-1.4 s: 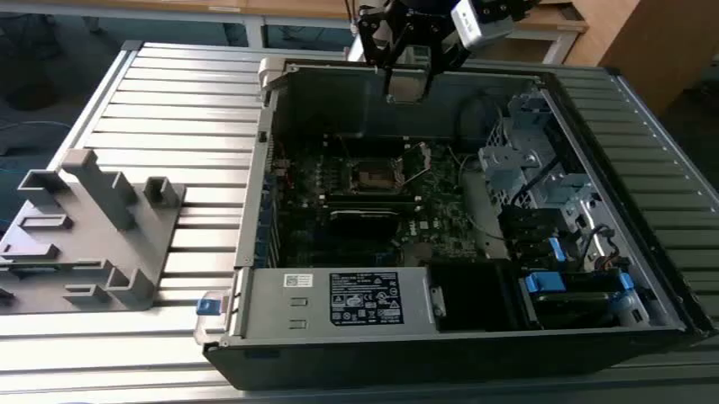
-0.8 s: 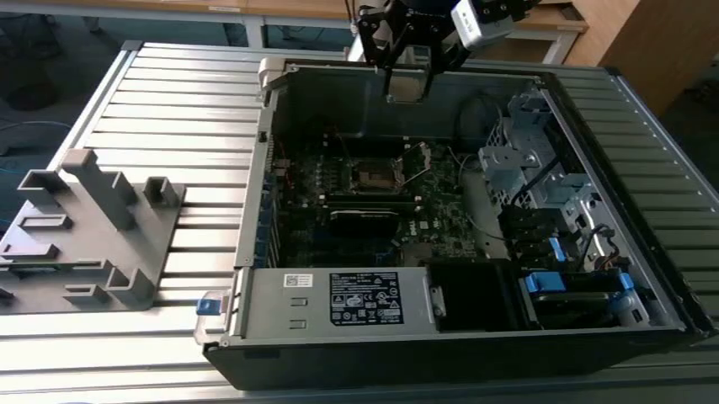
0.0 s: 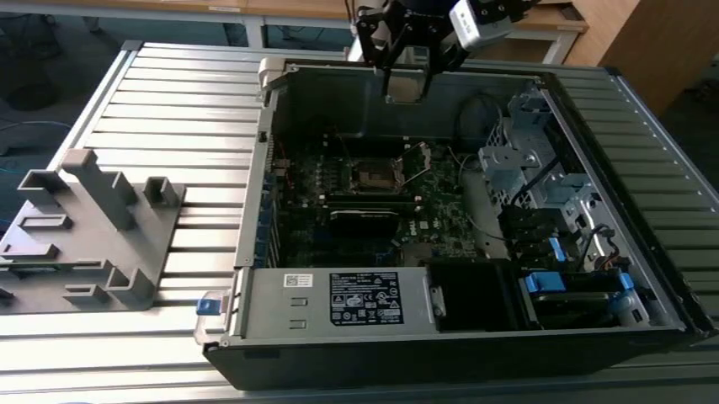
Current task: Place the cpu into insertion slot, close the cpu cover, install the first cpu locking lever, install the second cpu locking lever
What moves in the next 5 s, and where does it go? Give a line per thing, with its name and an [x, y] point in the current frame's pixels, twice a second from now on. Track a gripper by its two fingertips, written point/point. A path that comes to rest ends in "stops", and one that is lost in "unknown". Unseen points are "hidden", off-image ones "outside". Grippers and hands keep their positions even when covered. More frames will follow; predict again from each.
silver square CPU: [404, 89] [403, 92] [401, 95] [399, 98] [398, 101] [395, 107] [393, 110] stops
gripper: [419, 95]/[385, 93] [416, 100]/[383, 97] [415, 103]/[382, 101] [415, 103]/[382, 101] [414, 107]/[381, 104] [410, 112]/[378, 110] [408, 117]/[375, 115] stops

